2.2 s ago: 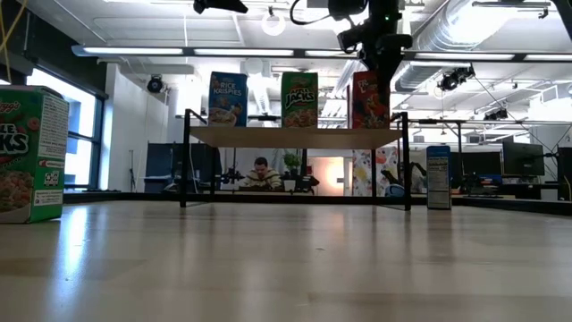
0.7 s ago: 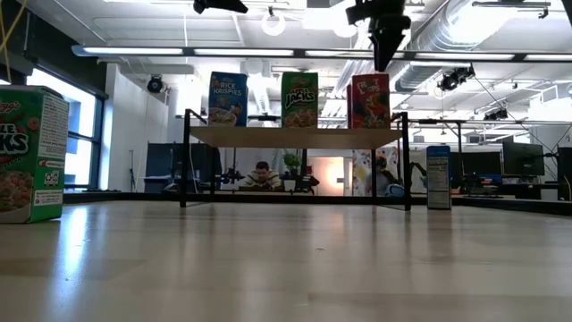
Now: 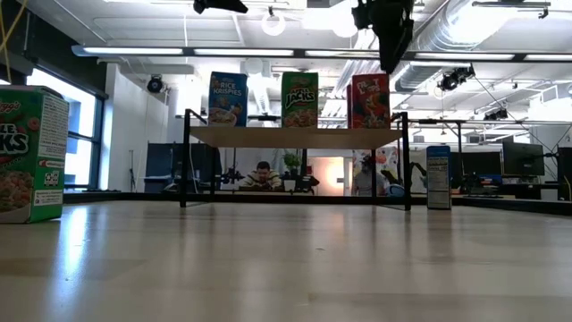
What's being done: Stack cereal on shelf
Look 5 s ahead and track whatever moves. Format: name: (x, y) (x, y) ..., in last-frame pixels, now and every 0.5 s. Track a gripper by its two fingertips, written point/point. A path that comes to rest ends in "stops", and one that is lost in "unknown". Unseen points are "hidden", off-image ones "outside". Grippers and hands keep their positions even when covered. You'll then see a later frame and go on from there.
robot's right gripper: (383, 70)/(388, 74) (390, 83)/(396, 86) (381, 85)/(387, 88) (394, 80)/(403, 83) (401, 50)/(420, 52) (409, 45)/(433, 49) (411, 48)/(434, 52) (419, 73)/(443, 83) (421, 113)/(446, 123) (424, 133)/(450, 144) (422, 149)/(449, 157)

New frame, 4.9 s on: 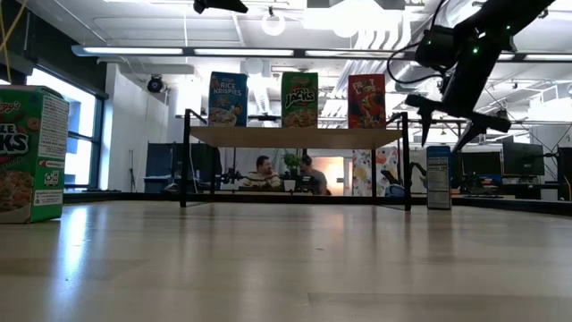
blue Rice Krispies box: (439, 177) (440, 177) (443, 177) (450, 168) (464, 136) (443, 93) (394, 84) (350, 98) (337, 112) (335, 134) (338, 151)
robot's right gripper: (422, 145)/(448, 154) (424, 154)/(451, 162) (432, 158)/(457, 164) (436, 158)/(452, 162) (459, 119)/(477, 121) (441, 70)/(457, 78) (392, 62)/(406, 75) (351, 76)/(360, 91) (337, 83)/(339, 92) (332, 113)/(332, 118) (341, 132)/(341, 135)

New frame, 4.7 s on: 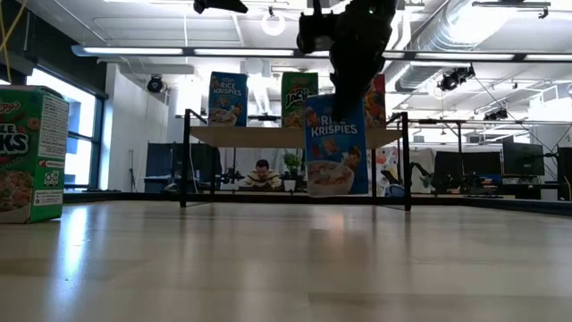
blue Rice Krispies box: (336, 145) (340, 155) (344, 166) stops
robot's right gripper: (334, 121)/(334, 125) (342, 132)/(342, 136) (345, 133)/(344, 137) (345, 129)/(344, 135) (342, 64)/(345, 76) (386, 9)/(384, 25) (432, 19)/(426, 38) (449, 45)/(440, 65) (460, 61)/(447, 84) (469, 81)/(453, 103) (472, 93)/(457, 115)

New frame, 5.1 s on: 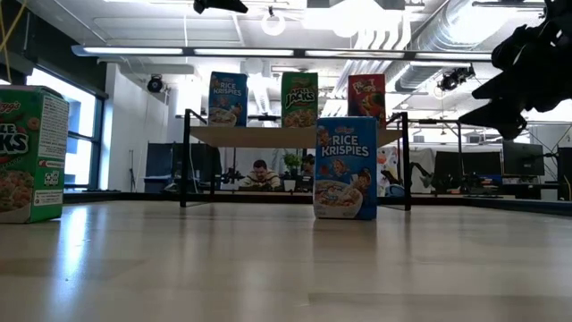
robot's left gripper: (247, 11)/outside (247, 11)/outside (248, 10)/outside outside outside (309, 4)/outside (335, 45)/(336, 25) (345, 93)/(349, 81) (345, 127)/(350, 122) (343, 151)/(348, 149) (347, 152)/(350, 150)

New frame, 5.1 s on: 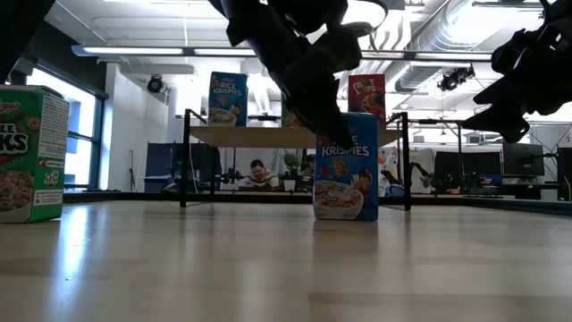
blue Rice Krispies box: (346, 166) (304, 106) (251, 58) (237, 68) (228, 76) (225, 83) (227, 92) (227, 93) stops
robot's left gripper: (347, 152)/(349, 150) (309, 95)/(308, 89) (258, 51)/(255, 45) (241, 57)/(240, 54) (235, 67)/(234, 65) (230, 72)/(229, 70) (233, 83)/(232, 81) (231, 85)/(230, 83) (231, 85)/(230, 83) (228, 81)/(228, 79) (221, 66)/(223, 64)

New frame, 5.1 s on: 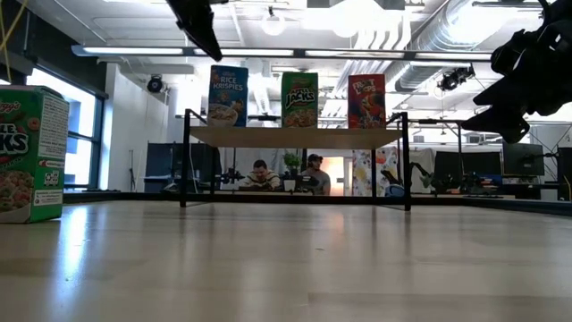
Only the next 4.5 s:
green Apple Jacks box: (20, 154) (20, 154) (20, 154) (20, 154) (20, 154) (20, 154) (20, 154) (24, 154) (43, 146) (70, 130)
robot's left gripper: (219, 60)/(220, 59) (192, 32)/(192, 24) (139, 21)/(129, 2) (109, 33)/(92, 13) (70, 59)/(44, 36) (39, 96)/(0, 75) (38, 131)/outside (47, 133)/(23, 125) (61, 131)/(43, 123) (74, 129)/(62, 123)

